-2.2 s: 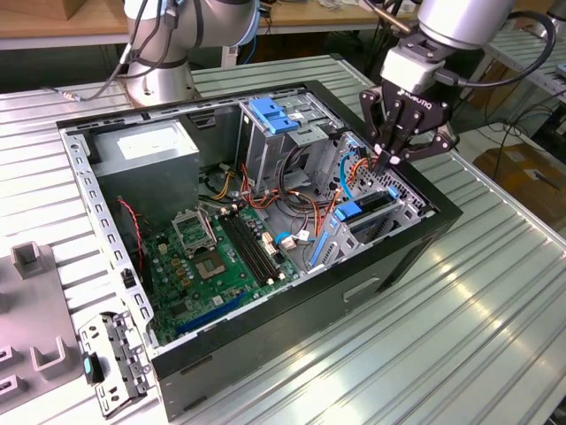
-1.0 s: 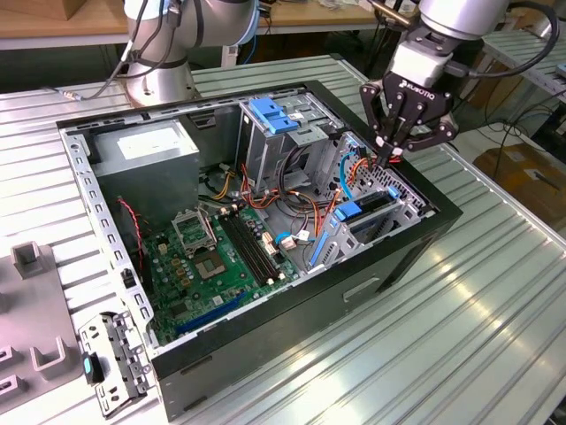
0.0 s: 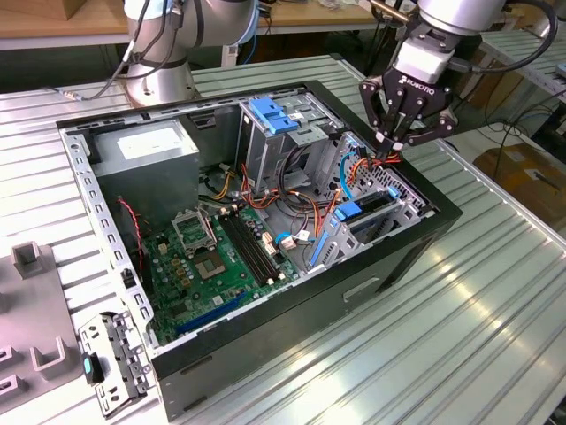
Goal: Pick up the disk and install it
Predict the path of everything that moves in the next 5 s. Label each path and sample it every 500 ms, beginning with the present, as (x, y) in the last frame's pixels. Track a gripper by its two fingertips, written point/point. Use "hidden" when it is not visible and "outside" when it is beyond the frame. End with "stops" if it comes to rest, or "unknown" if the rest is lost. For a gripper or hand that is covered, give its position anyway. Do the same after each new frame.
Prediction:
gripper: (383, 155)/(384, 155) (384, 153)/(385, 153) (385, 153)/(385, 153) (386, 150)/(386, 150) (386, 150)/(386, 150) (386, 150)/(386, 150) (393, 148)/(393, 148) (401, 144)/(402, 144) (401, 143)/(406, 144) (399, 145)/(408, 146) (398, 147)/(408, 149)

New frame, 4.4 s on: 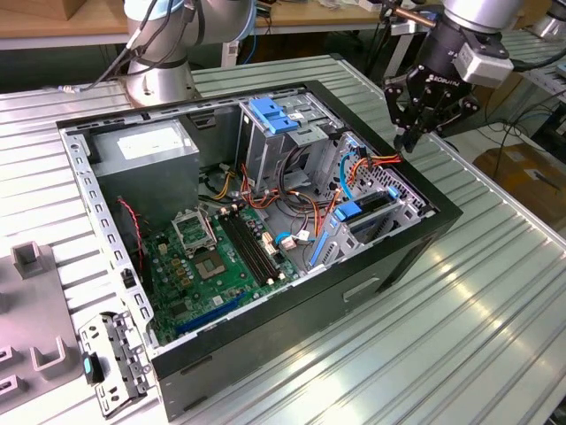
gripper: (398, 144)/(408, 145) (399, 147)/(408, 148) (394, 149)/(411, 152) (393, 153)/(409, 156) (401, 151)/(406, 152) (401, 150)/(406, 151) (396, 152)/(401, 152) (396, 152)/(401, 153) stops

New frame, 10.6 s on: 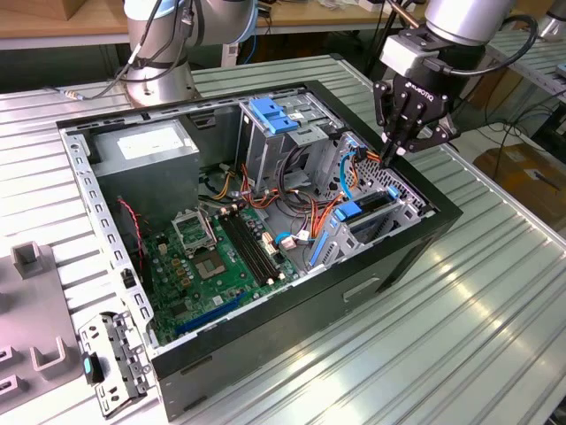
black SATA power connector with coloured wires: (382, 163) (377, 165) (372, 167) (374, 172) (374, 176) (373, 180) (372, 181) (372, 184) stops
gripper: (387, 157)/(391, 160) (386, 157)/(389, 160) (377, 161)/(381, 165) (379, 167)/(383, 170) (380, 170)/(384, 173) (379, 174)/(382, 178) (377, 174)/(381, 178) (377, 178)/(381, 181) stops

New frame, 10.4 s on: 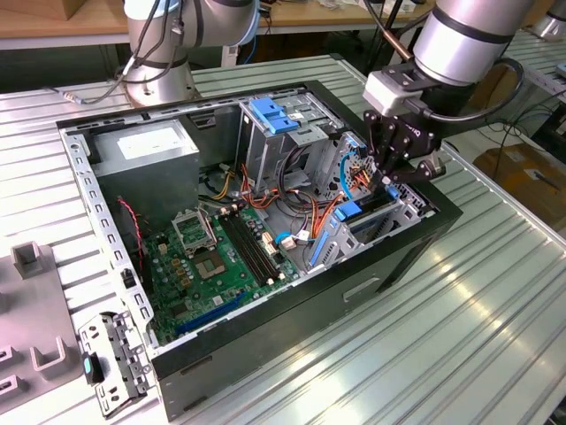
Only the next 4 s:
gripper: (377, 186)/(378, 186) (370, 189)/(371, 189) (374, 182)/(374, 182) (381, 166)/(381, 167) (368, 149)/(368, 149) (364, 145)/(364, 145) (363, 143)/(363, 143) (362, 144)/(365, 146) (359, 147)/(366, 152)

